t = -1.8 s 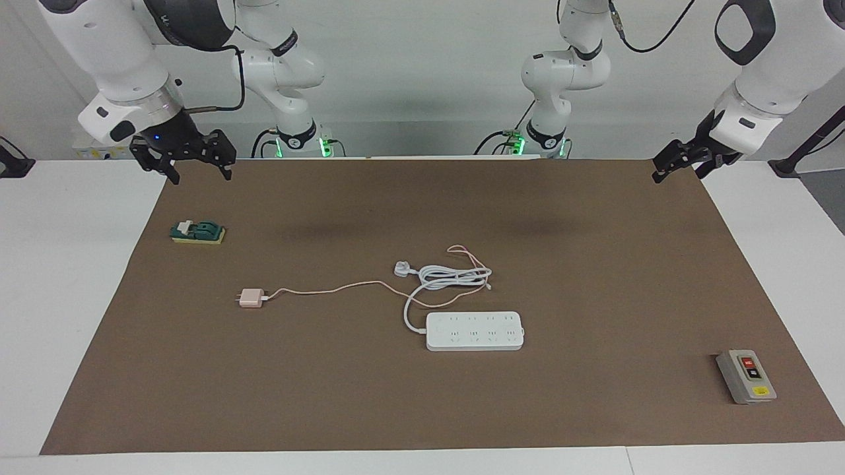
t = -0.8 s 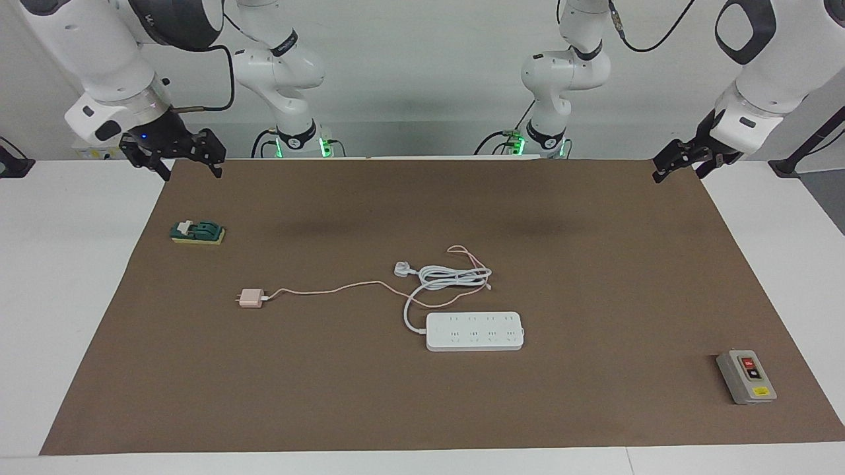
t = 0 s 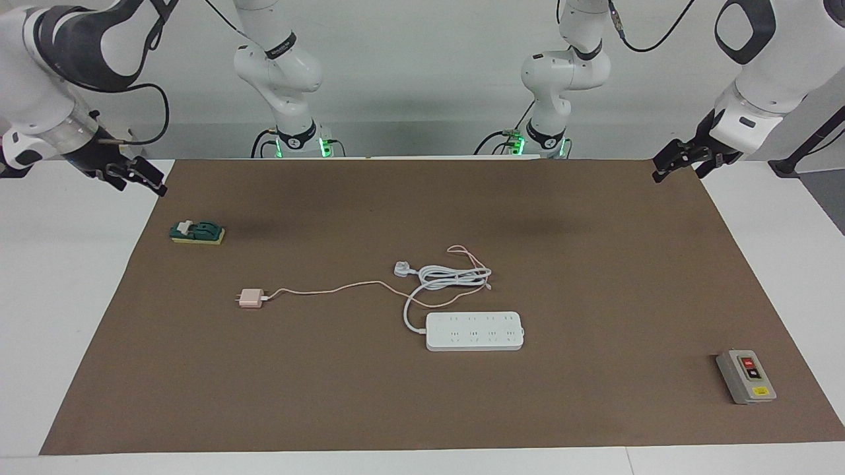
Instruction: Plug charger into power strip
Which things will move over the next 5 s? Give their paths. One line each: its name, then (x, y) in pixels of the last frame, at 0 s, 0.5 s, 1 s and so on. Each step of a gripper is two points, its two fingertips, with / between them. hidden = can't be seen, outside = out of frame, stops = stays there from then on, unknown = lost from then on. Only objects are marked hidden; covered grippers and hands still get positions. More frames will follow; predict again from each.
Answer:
pink charger with cable: (251, 298) (251, 298) (251, 298) (251, 298) (251, 298) (251, 298) (251, 298) (251, 300) (262, 302) (296, 291) (367, 271)
robot's right gripper: (125, 190)/(162, 196) (161, 225)/(178, 246) (196, 254)/(200, 282) (226, 271)/(223, 303) (251, 283)/(250, 316) (252, 286)/(250, 318) (252, 287)/(250, 318) (255, 296)/(254, 313) (264, 298)/(264, 315) (295, 287)/(295, 306) (363, 265)/(364, 285)

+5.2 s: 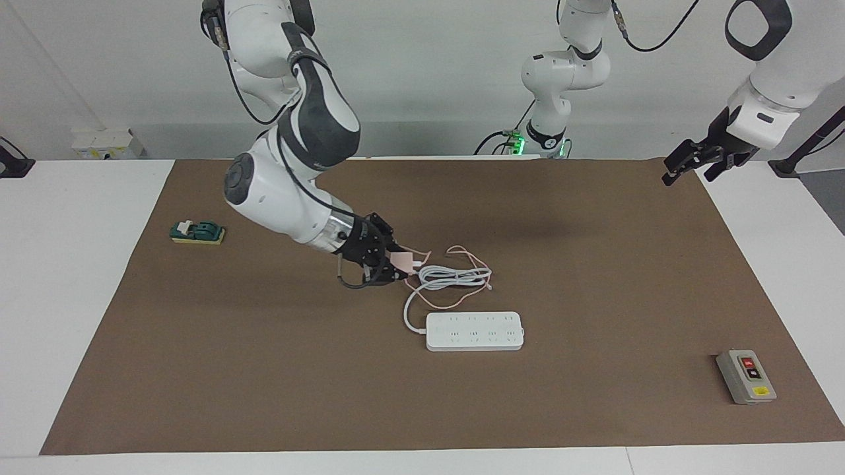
pink charger with cable: (401, 261) (479, 244) (486, 244) (486, 243) (488, 241) (490, 240) (491, 240) (491, 240) (492, 240) (498, 239) (513, 238)
robot's left gripper: (667, 181)/(706, 177) (652, 197)/(670, 206) (632, 230)/(632, 250) (583, 233)/(572, 255) (548, 234)/(538, 253) (517, 239)/(510, 258) (507, 235)/(501, 257) (498, 230)/(493, 252) (490, 235)/(488, 243) (491, 235)/(489, 243) (514, 231)/(514, 240)
robot's right gripper: (402, 256)/(403, 276) (476, 239)/(478, 258) (484, 239)/(486, 257) (485, 237)/(487, 256) (488, 234)/(491, 253) (488, 234)/(491, 253) (488, 234)/(491, 253) (488, 234)/(491, 253) (488, 234)/(491, 252) (488, 229)/(491, 255) (485, 223)/(489, 259)

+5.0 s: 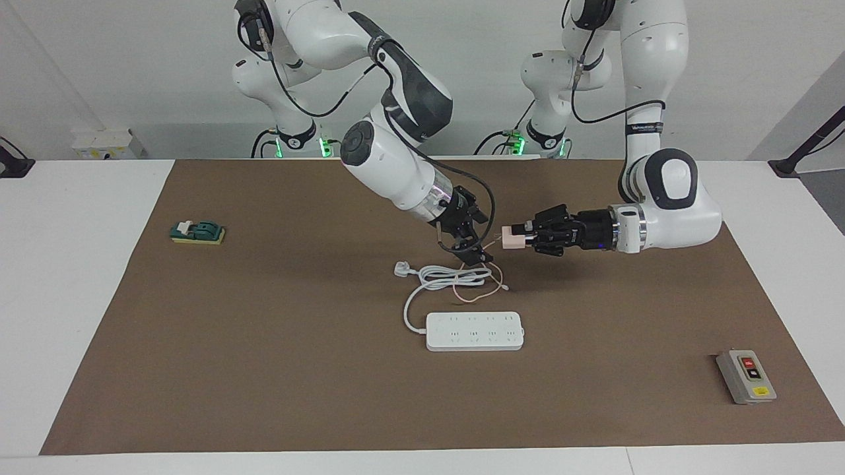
pink charger with cable: (514, 237) (533, 258) (544, 282) (530, 304) (525, 306) (524, 307) (519, 310) (514, 311) stops
robot's left gripper: (515, 231)/(515, 240) (532, 250)/(538, 259) (544, 277)/(554, 287) (532, 299)/(540, 311) (526, 302)/(531, 313) (527, 303)/(532, 314) (522, 306)/(526, 317) (516, 306)/(520, 317) stops
robot's right gripper: (485, 223)/(489, 259) (464, 230)/(465, 269) (391, 223)/(389, 264) (325, 221)/(335, 253) (256, 217)/(288, 232) (199, 212)/(250, 212) (169, 185)/(224, 182) (173, 180)/(225, 178) (179, 177)/(228, 175) (176, 173)/(225, 172) (171, 173)/(221, 172)

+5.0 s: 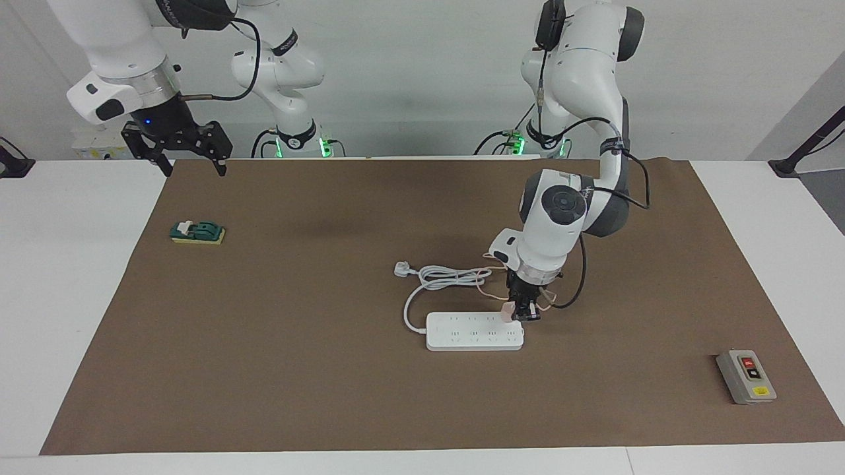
robot's left gripper: (512, 307)/(516, 318) (512, 307)/(516, 318) (512, 308)/(515, 320) (513, 310)/(515, 321) (522, 313)/(525, 328) (550, 286)/(567, 323) (573, 226)/(608, 258) (643, 187)/(689, 197) (653, 177)/(698, 178) (658, 174)/(702, 173) (661, 166)/(704, 164)

